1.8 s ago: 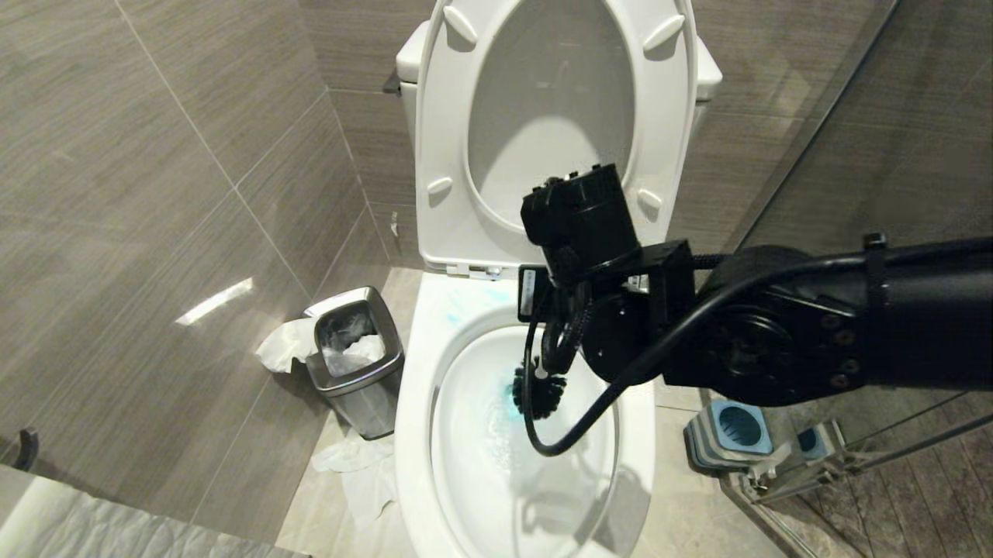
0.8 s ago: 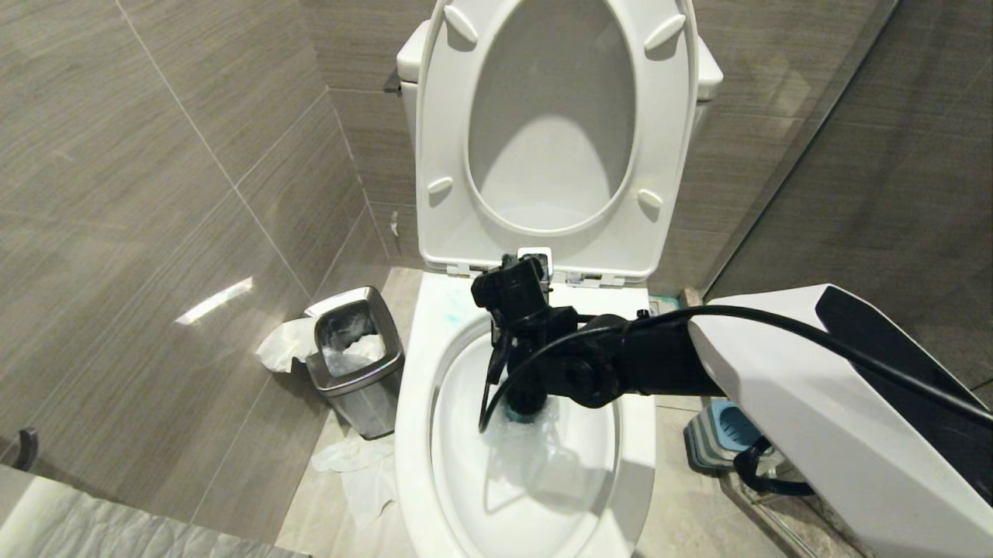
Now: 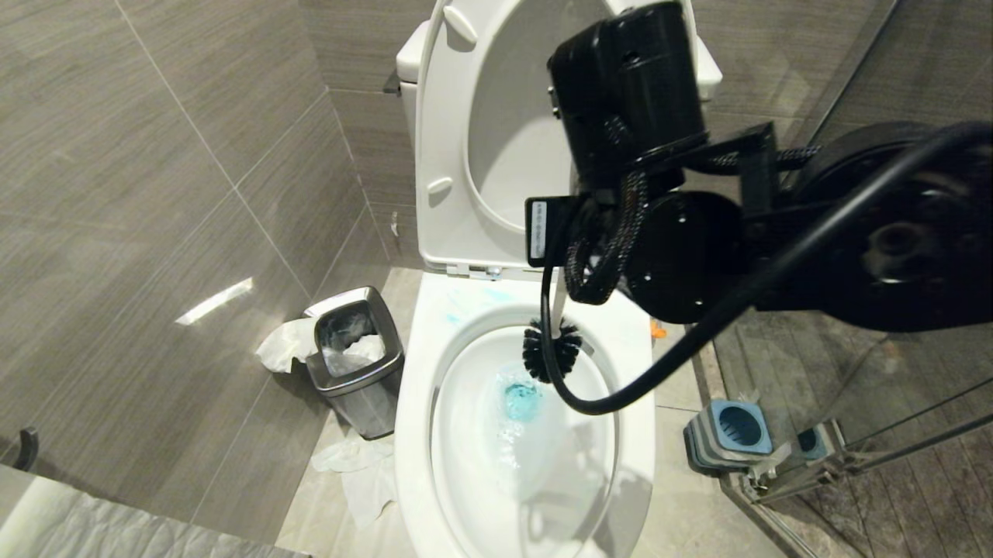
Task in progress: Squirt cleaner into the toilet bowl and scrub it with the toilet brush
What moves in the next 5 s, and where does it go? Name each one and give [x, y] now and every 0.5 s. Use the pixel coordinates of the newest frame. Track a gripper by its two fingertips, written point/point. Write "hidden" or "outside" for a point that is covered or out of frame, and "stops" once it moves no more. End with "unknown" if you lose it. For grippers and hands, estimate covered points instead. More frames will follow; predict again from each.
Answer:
toilet brush with white handle and black bristles: [568, 253] [580, 223] [597, 202] [638, 192] [714, 188] [811, 210] [848, 246] [837, 282] [827, 319] [813, 351] [800, 374]
robot's right gripper: [567, 217]/[581, 217] [595, 167]/[610, 168] [596, 165]/[611, 166] [628, 164]/[644, 164] [721, 141]/[739, 141] [832, 169]/[849, 169] [852, 233]/[866, 234] [854, 257]/[866, 259] [838, 297]/[849, 299] [834, 330]/[844, 332] [824, 349]/[834, 351]

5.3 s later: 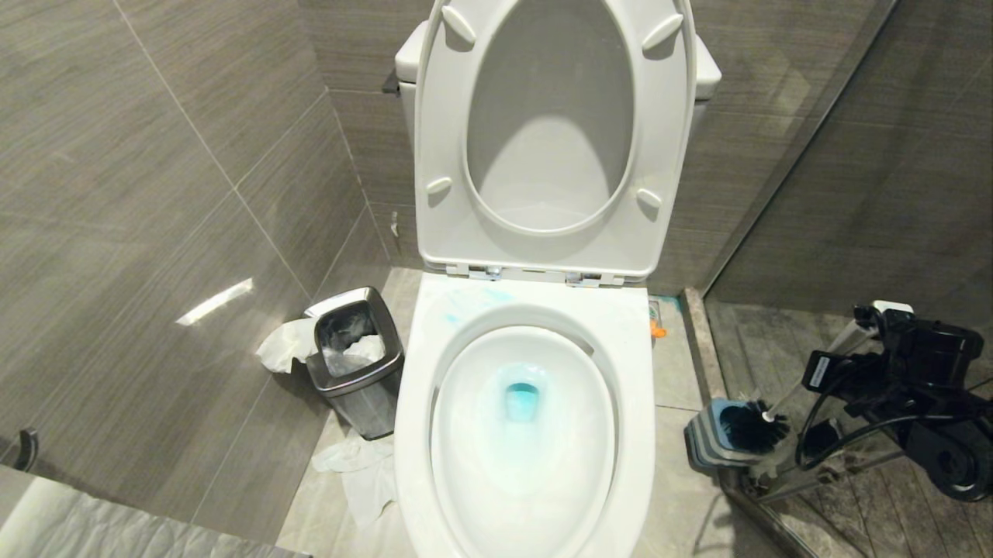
toilet brush with white handle and black bristles: [796, 381] [789, 386] [784, 390] [781, 394] [779, 397] [779, 397] [777, 401] stops
robot's right gripper: [820, 354]/[829, 356] [809, 361]/[819, 363] [801, 373]/[810, 375] [797, 381]/[806, 382] [797, 388]/[806, 389] [796, 386]/[806, 387] [798, 385]/[807, 386] [783, 383]/[825, 389] [785, 403]/[847, 412] [806, 402]/[882, 408] [830, 342]/[916, 343]

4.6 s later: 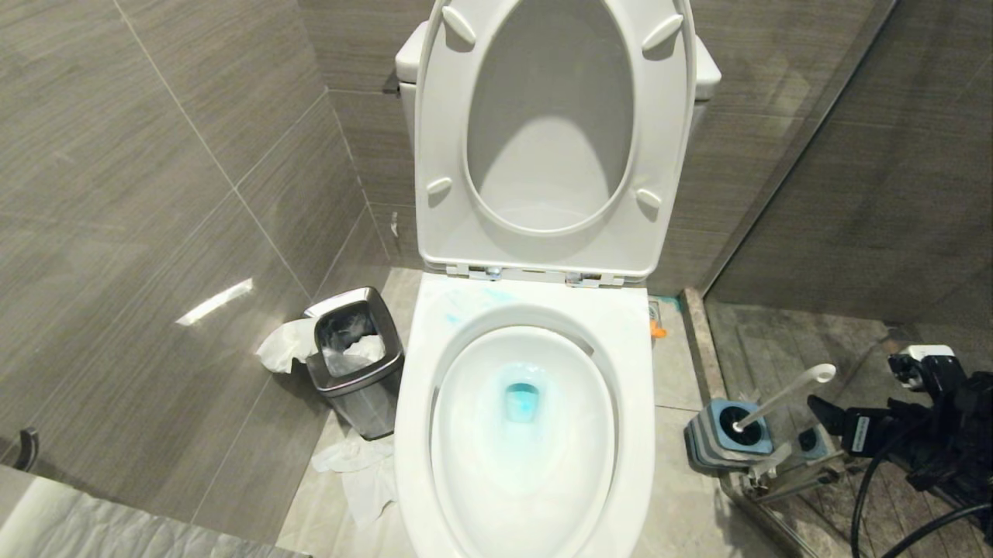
robot's right gripper: [812, 399]/[891, 404] [835, 323]/[923, 322] [870, 277]/[933, 274] [931, 260]/[932, 259] outside outside outside outside outside outside outside

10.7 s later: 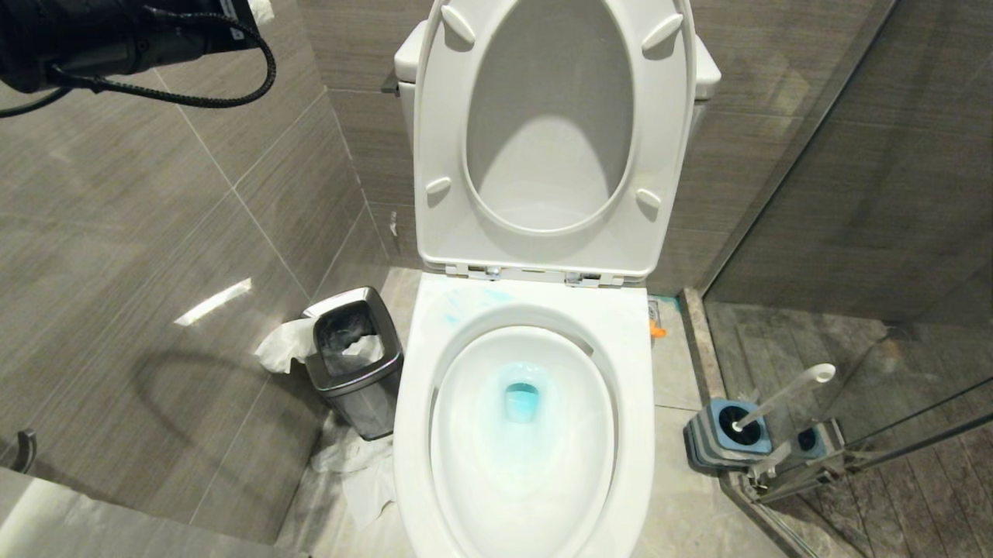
toilet brush with white handle and black bristles: [776, 405] [777, 404] [790, 392] [814, 380] [835, 369] stops
robot's left gripper: [270, 11]/[272, 10] [276, 28]/[278, 28] [256, 1]/[258, 1] outside outside outside outside outside outside outside outside

